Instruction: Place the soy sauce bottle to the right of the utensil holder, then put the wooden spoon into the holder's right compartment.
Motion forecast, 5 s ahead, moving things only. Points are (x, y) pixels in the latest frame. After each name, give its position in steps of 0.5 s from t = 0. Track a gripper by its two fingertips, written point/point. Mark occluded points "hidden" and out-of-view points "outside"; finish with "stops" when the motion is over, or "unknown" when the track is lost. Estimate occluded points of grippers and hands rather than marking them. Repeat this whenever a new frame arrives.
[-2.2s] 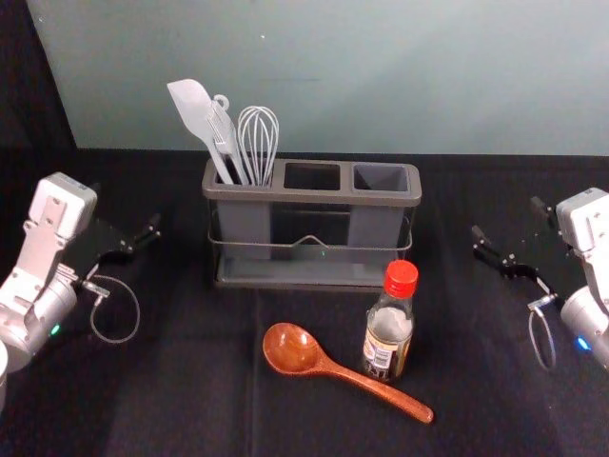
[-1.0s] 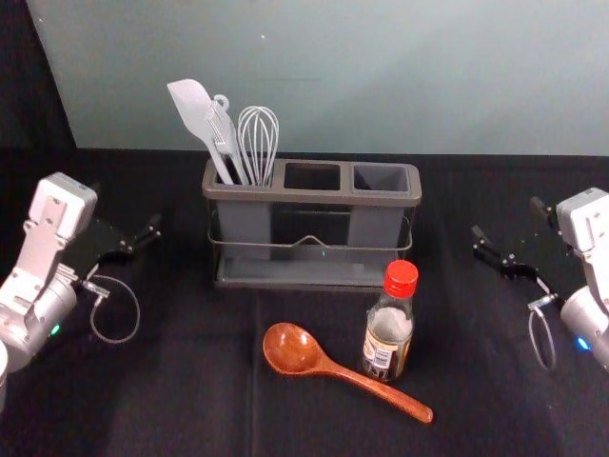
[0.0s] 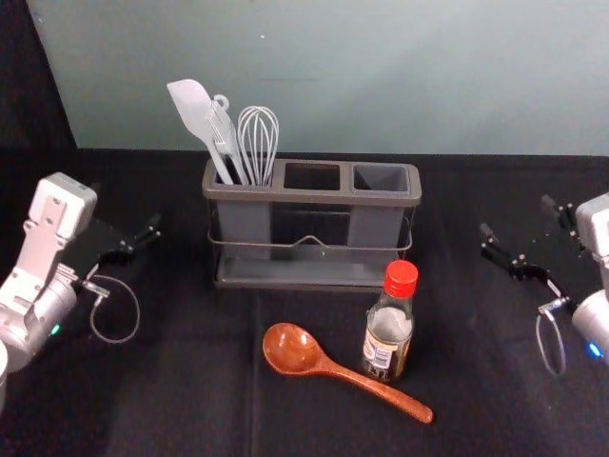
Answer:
robot's right gripper: (484, 231)/(542, 203) (497, 229)/(556, 201) (492, 243)/(547, 211) (454, 304)/(495, 260) (408, 339)/(442, 280) (388, 318)/(422, 263) (368, 299)/(404, 250) (362, 295)/(399, 248) (365, 290)/(395, 251) (374, 279)/(388, 261) (380, 274)/(395, 255)

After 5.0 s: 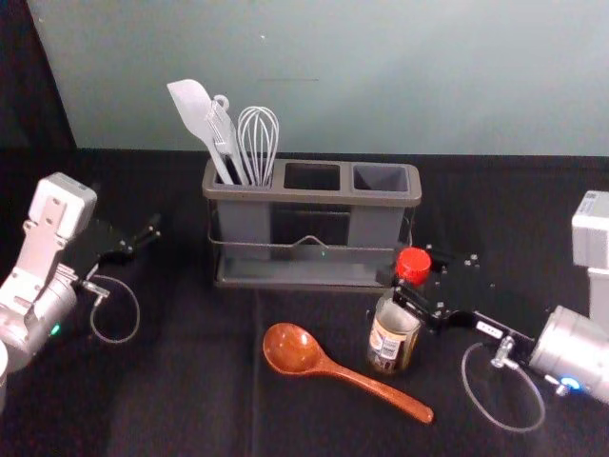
soy sauce bottle with red cap: (398, 314) (459, 293) (504, 267) (489, 233) (472, 219) (462, 222) (456, 223) (452, 223) (448, 224) stops
robot's right gripper: (380, 274)/(395, 255) (451, 252)/(466, 235) (501, 222)/(517, 207) (480, 185)/(497, 172) (463, 173)/(480, 162) (451, 178)/(468, 167) (440, 179)/(457, 167) (434, 181)/(451, 169) (435, 180)/(452, 169) (426, 186)/(461, 162) (423, 189)/(466, 159)

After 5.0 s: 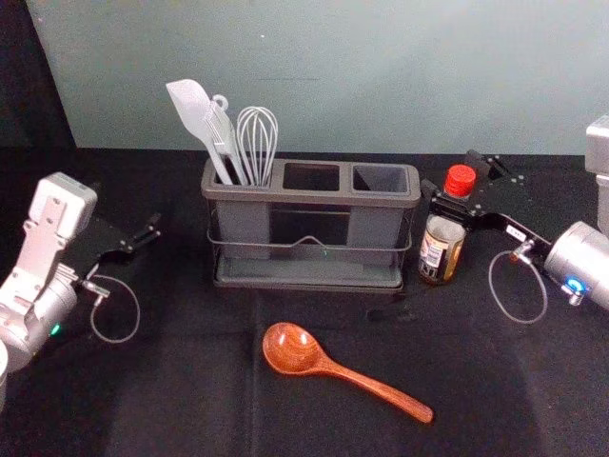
robot's right gripper: (423, 189)/(466, 159) (439, 179)/(485, 149) (453, 176)/(501, 138) (410, 253)/(448, 204) (353, 337)/(381, 283) (324, 357)/(348, 300) (301, 377)/(322, 320) (291, 387)/(312, 331) (289, 385)/(310, 331) (285, 386)/(306, 332) (282, 386)/(303, 331)

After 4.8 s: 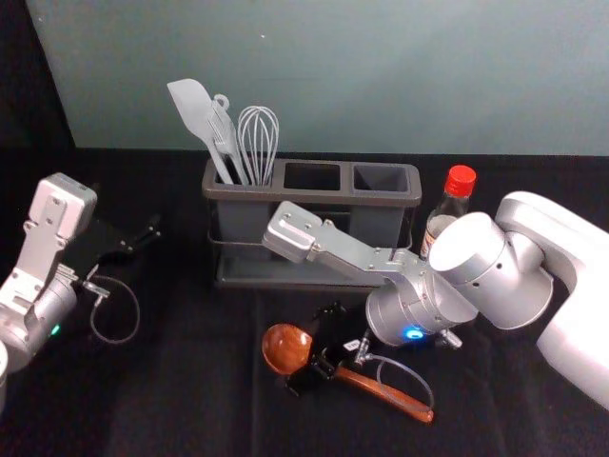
wooden spoon: (339, 370) (339, 370) (339, 370) (339, 370) (338, 370) (337, 368) (334, 356) (339, 288) (363, 207) (362, 121) (360, 66)
robot's right gripper: (283, 387)/(305, 332) (282, 383)/(304, 328) (281, 385)/(303, 331) (278, 384)/(300, 329) (280, 379)/(298, 334) (280, 379)/(298, 334) (276, 362)/(295, 314) (280, 284)/(308, 234) (305, 189)/(348, 143) (309, 92)/(360, 54) (308, 32)/outside

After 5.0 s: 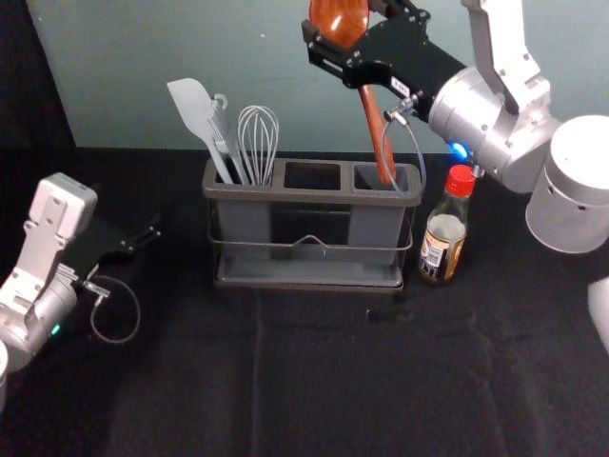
wooden spoon: (360, 66) (361, 58) (355, 70) (360, 94) (362, 116) (362, 136) (362, 156) (364, 169) (365, 174) (365, 174) (365, 182)
robot's right gripper: (308, 32)/outside (312, 29)/outside (307, 41)/(356, 11) (311, 62)/(359, 33) (318, 90)/(364, 62) (320, 110)/(366, 83) (322, 128)/(367, 101) (325, 140)/(369, 113) (326, 145)/(371, 117) (325, 145)/(371, 117) (322, 148)/(376, 115)

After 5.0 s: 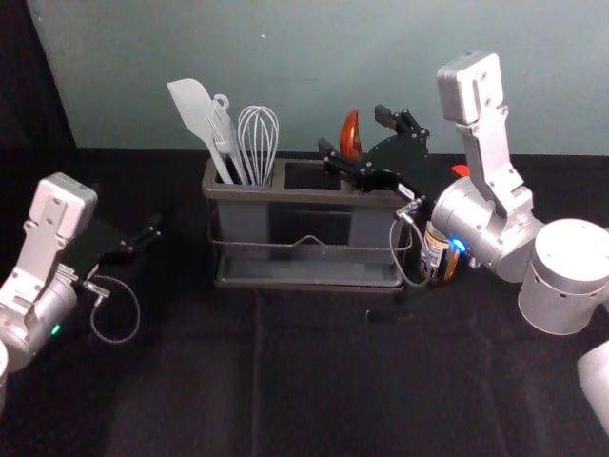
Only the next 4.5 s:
robot's right gripper: (322, 148)/(376, 115) (325, 134)/(380, 98) (357, 112)/(419, 76) (425, 182)/(487, 149) (445, 253)/(507, 217) (445, 259)/(511, 223) (451, 256)/(519, 221) stops

